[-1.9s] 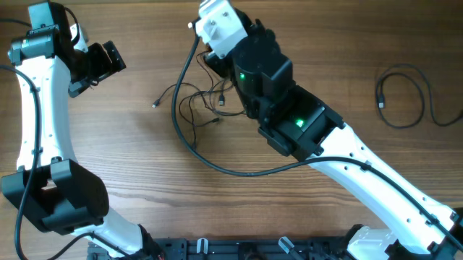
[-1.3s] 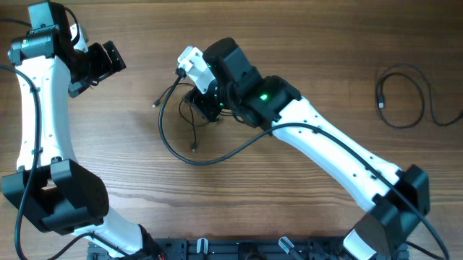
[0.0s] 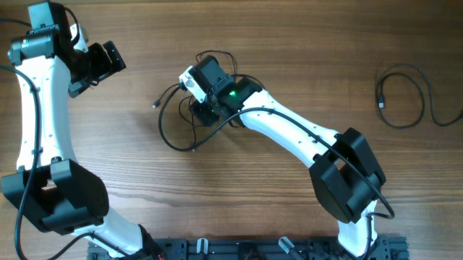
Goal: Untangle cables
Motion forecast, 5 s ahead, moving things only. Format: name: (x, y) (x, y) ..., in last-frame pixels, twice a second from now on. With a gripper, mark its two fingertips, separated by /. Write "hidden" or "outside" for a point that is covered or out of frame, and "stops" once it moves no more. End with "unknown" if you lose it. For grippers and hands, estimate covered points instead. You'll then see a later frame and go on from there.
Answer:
thin black USB cable: (217, 100) (218, 99) (248, 88) (277, 77) (304, 61) (329, 64) (335, 65) (346, 76) (333, 82) (320, 89) (311, 89)
robot's right gripper: (196, 112)/(208, 98) (212, 104)/(212, 103) (215, 19)/(216, 19) outside outside outside outside (412, 30)/(412, 31) (345, 54)/(345, 54) (307, 50)/(313, 53) (279, 87)/(305, 92)

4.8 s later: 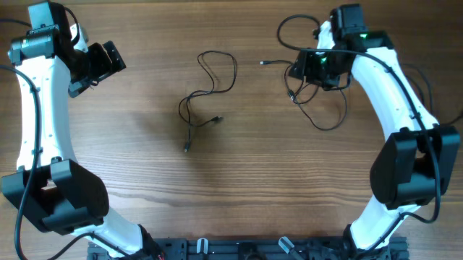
thin black USB cable: (313, 92) (308, 85) (304, 77) (304, 74) (302, 74) (337, 76) (376, 86) (375, 93) (354, 97) (346, 99) (345, 100)
robot's right gripper: (289, 75)/(306, 80) (280, 95)/(308, 96) (306, 63)/(306, 64) (291, 76)/(317, 69) (288, 83)/(297, 77) (344, 69)/(344, 69) (401, 85)/(401, 85) (391, 73)/(391, 73) (331, 58)/(357, 64) (324, 72)/(324, 72) (322, 92)/(322, 92)

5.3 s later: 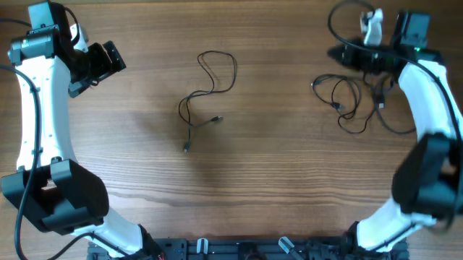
thin black doubled cable: (206, 95) (206, 95) (206, 95) (215, 107) (224, 119) (224, 117) (220, 103) (276, 62) (365, 81) (383, 100) (369, 92)
robot's right gripper: (328, 51)/(329, 51) (217, 77)/(242, 67) (175, 104)/(176, 104) (201, 142)/(205, 141) (205, 121)/(216, 118) (206, 132)/(221, 127) (213, 114)/(213, 114) (259, 29)/(260, 29) (360, 57)/(360, 57) (391, 88)/(391, 88) (366, 66)/(366, 66)

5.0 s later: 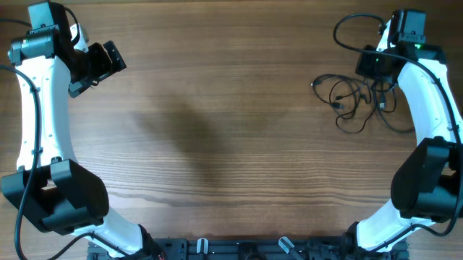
robot's right gripper: (366, 66)/(366, 66) (360, 60)/(383, 70) (377, 65)/(391, 73) (357, 98)/(359, 99) (354, 66)/(380, 84) (354, 65)/(380, 84) (354, 65)/(380, 84) (357, 61)/(384, 79) (413, 33)/(454, 51) (403, 91)/(449, 104) (380, 131)/(438, 126)

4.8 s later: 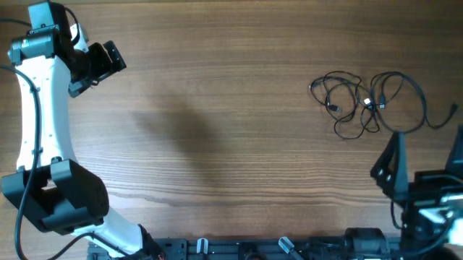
robot's left gripper: (92, 83)/(124, 65) (92, 83)/(124, 65) (92, 83)/(124, 65) (92, 83)/(124, 65) (92, 83)/(124, 65) (85, 78)/(119, 59) (108, 60)/(144, 48) (141, 113)/(171, 107) (148, 152)/(176, 146) (145, 163)/(175, 157) (127, 140)/(164, 141)
robot's right gripper: (400, 131)/outside (356, 125)/(400, 122) (337, 132)/(374, 132) stops

